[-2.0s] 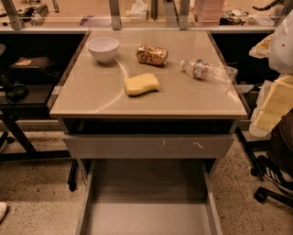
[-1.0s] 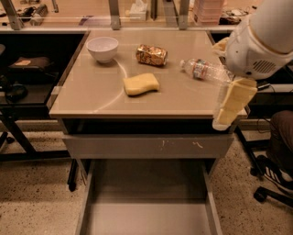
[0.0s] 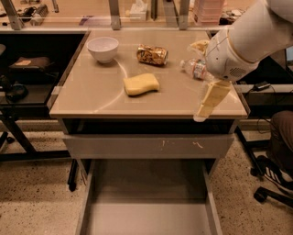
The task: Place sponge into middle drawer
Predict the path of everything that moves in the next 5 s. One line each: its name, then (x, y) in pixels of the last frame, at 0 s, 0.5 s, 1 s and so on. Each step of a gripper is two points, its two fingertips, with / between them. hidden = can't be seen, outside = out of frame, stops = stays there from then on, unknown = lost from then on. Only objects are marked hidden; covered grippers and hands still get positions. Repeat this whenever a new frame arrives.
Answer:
yellow sponge: (141, 84) (141, 84) (141, 84) (141, 84) (141, 84) (141, 84) (141, 84) (140, 85) (137, 87) (133, 90) (129, 92)
robot gripper: (199, 118)/(190, 48) (190, 118)/(186, 51) (175, 112)/(181, 55) (158, 106)/(172, 59) (144, 104)/(160, 62) (139, 105)/(156, 65) (139, 106)/(157, 67) (138, 106)/(155, 69) (138, 105)/(148, 75) (137, 104)/(146, 79) (137, 103)/(144, 84)

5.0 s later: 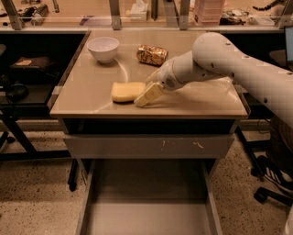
yellow sponge: (129, 92) (129, 92) (129, 92) (142, 88) (162, 106) (181, 128) (191, 144) (187, 162) (182, 180) (179, 184) (177, 185)
robot gripper: (137, 103)/(144, 84) (137, 103)/(144, 83) (136, 102)/(144, 83) (152, 98)/(159, 77) (173, 118)/(181, 93) (192, 142)/(200, 115) (202, 157)/(209, 132) (196, 174)/(203, 151) (189, 191)/(195, 171) (185, 194)/(192, 176) (183, 195)/(190, 177)

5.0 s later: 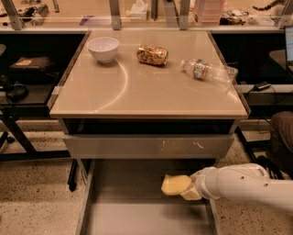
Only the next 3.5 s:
yellow sponge: (177, 185) (176, 182) (173, 184) (171, 193) (169, 197) (166, 199) (164, 201) (165, 197)
robot gripper: (183, 195)/(190, 177) (181, 192)/(189, 177) (178, 193)/(185, 180) (177, 201)/(184, 188) (175, 206)/(181, 192) (172, 207)/(179, 193) (170, 209)/(176, 195) (171, 207)/(179, 189)

